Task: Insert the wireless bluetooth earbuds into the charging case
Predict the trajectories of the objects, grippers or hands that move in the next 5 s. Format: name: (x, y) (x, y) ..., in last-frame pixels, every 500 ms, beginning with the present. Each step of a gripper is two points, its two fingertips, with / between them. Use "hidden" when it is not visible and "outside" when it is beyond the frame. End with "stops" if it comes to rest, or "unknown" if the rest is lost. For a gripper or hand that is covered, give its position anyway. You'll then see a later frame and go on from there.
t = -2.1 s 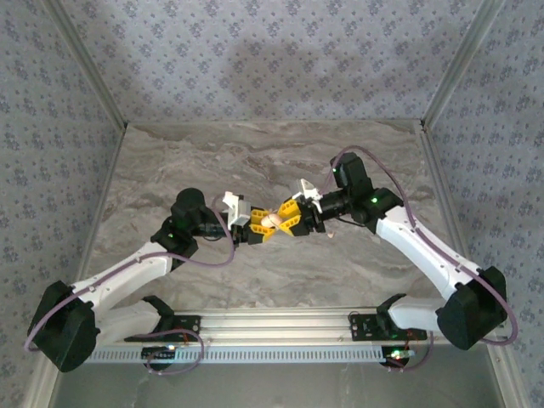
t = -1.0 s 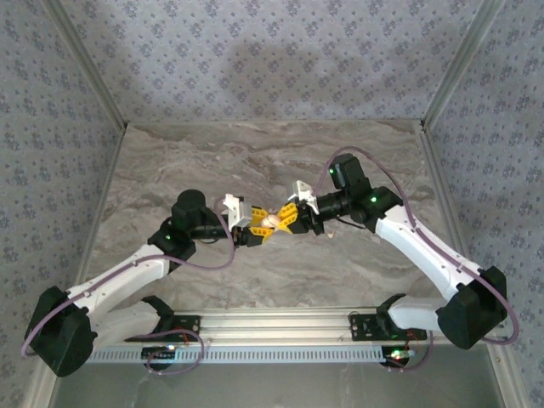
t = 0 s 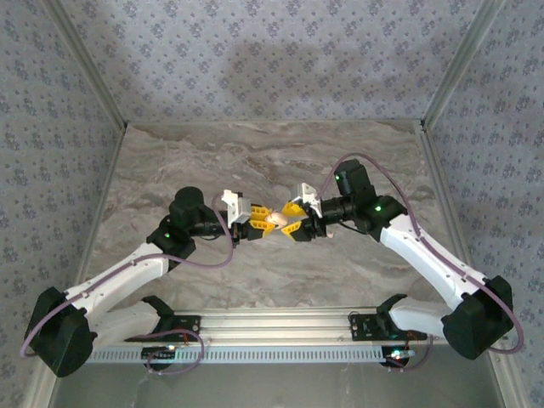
pink charging case: (276, 219) (276, 225) (276, 231) (275, 236) (275, 235) (275, 233) (275, 230) stops
robot's left gripper: (273, 218)/(274, 224) (273, 216)/(274, 227) (270, 225)/(271, 240) (272, 232)/(272, 246) (272, 236)/(272, 244) (273, 233)/(273, 240) (274, 236)/(274, 242) (273, 231)/(273, 238) stops
robot's right gripper: (283, 231)/(282, 216) (282, 228)/(282, 222) (288, 238)/(288, 232) (281, 243)/(281, 237) (280, 246)/(278, 231) (283, 236)/(283, 219) (287, 220)/(290, 204) (287, 228)/(289, 210) (279, 236)/(280, 218) (281, 233)/(282, 215) (281, 232)/(282, 214)

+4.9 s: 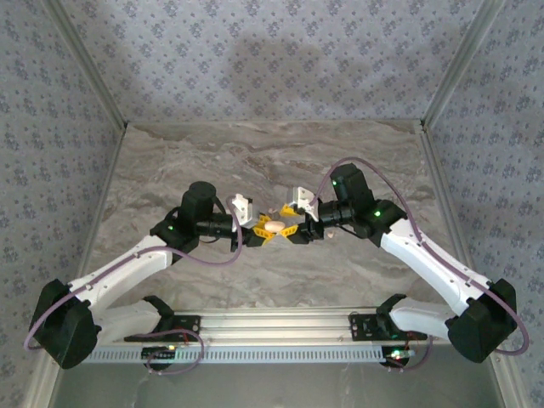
pink charging case: (275, 227) (275, 225) (274, 225) (274, 225) (270, 224) (266, 222) (262, 221) (251, 217) (240, 213) (229, 209) (228, 209)
robot's left gripper: (274, 228)/(274, 235) (274, 228)/(274, 234) (273, 231)/(274, 237) (274, 231)/(274, 237) (275, 230)/(275, 236) (274, 229)/(275, 235) (262, 226)/(264, 232) (244, 219)/(247, 224) (236, 217)/(239, 221) (230, 215)/(233, 219) (229, 215)/(232, 218)
robot's right gripper: (281, 232)/(282, 215) (282, 230)/(283, 212) (282, 222)/(285, 204) (283, 218)/(286, 202) (282, 220)/(286, 202) (282, 220)/(285, 202) (301, 211)/(311, 201) (291, 203)/(301, 194) (282, 205)/(280, 191) (276, 213)/(271, 202) (274, 213)/(269, 205)

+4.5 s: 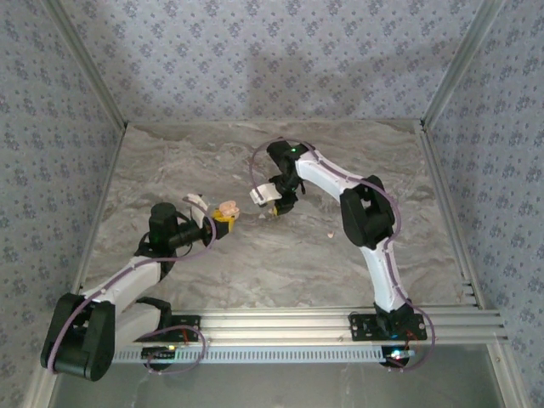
pink charging case: (229, 209) (228, 209) (227, 208) (227, 211) (241, 219) (262, 217) (282, 214) (280, 212) (279, 210) stops
pink earbud: (272, 211) hidden hidden hidden hidden hidden (288, 205) (280, 207) stops
robot's left gripper: (230, 215)/(233, 219) (229, 215)/(232, 218) (229, 214)/(232, 218) (229, 217)/(232, 220) (242, 225)/(245, 229) (271, 219)/(273, 224) (283, 219)/(285, 224) (283, 215)/(285, 221) (282, 212)/(284, 218) stops
robot's right gripper: (276, 213)/(270, 202) (274, 214)/(269, 206) (273, 214)/(269, 209) (271, 213)/(269, 210) (281, 206)/(280, 201) (291, 202)/(292, 197) (289, 206)/(290, 201) (281, 210)/(283, 205) (277, 210)/(279, 205) stops

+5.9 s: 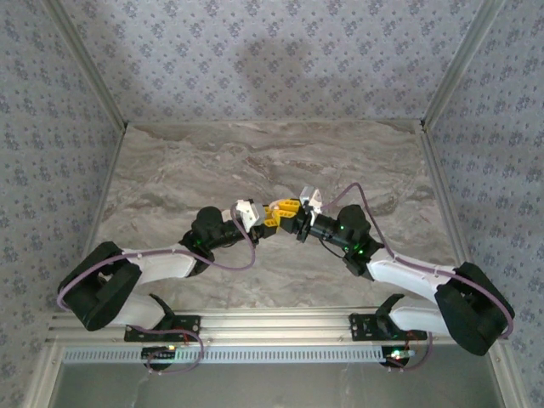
robot's right gripper: (274, 211)/(277, 206) (282, 212)/(286, 207) (290, 215)/(293, 212) (280, 215)/(282, 211) (272, 215)/(275, 211) (272, 215)/(274, 211) (270, 216)/(272, 212) (268, 218)/(273, 210) (267, 218)/(273, 207) (268, 216)/(274, 204) (276, 208)/(280, 203)

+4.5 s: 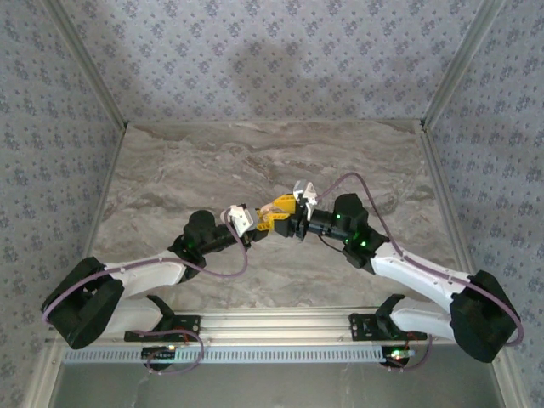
robot's right gripper: (268, 216)/(274, 204) (276, 208)/(280, 203) (270, 210)/(273, 207) (269, 212)/(271, 211) (272, 216)/(274, 214) (313, 216)/(321, 217) (329, 238)/(342, 241) (319, 223)/(332, 224) (322, 228)/(335, 229) (323, 237)/(336, 238) (324, 228)/(337, 227)

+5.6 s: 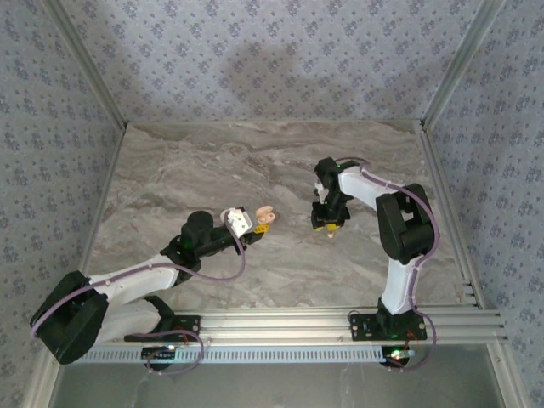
pink earbud: (331, 235) (334, 238) (337, 242) (340, 245) (341, 246) (343, 248) (343, 249) (343, 249) hidden hidden hidden
robot's left gripper: (264, 219)/(267, 225) (264, 219)/(267, 225) (263, 219)/(267, 224) (263, 219)/(266, 225) (263, 219)/(266, 225) (262, 218)/(266, 224) (262, 218)/(265, 224) (262, 218)/(265, 224) (262, 218)/(265, 224) (263, 219)/(266, 225) (277, 220)/(279, 226)
robot's right gripper: (318, 229)/(329, 229) (326, 239)/(338, 238) (329, 237)/(342, 235) (328, 243)/(342, 241) (335, 252)/(348, 250) (338, 242)/(350, 241) (339, 244)/(349, 243) (341, 246)/(349, 245) (341, 248)/(349, 248) (340, 236)/(346, 236) (312, 199)/(317, 199)

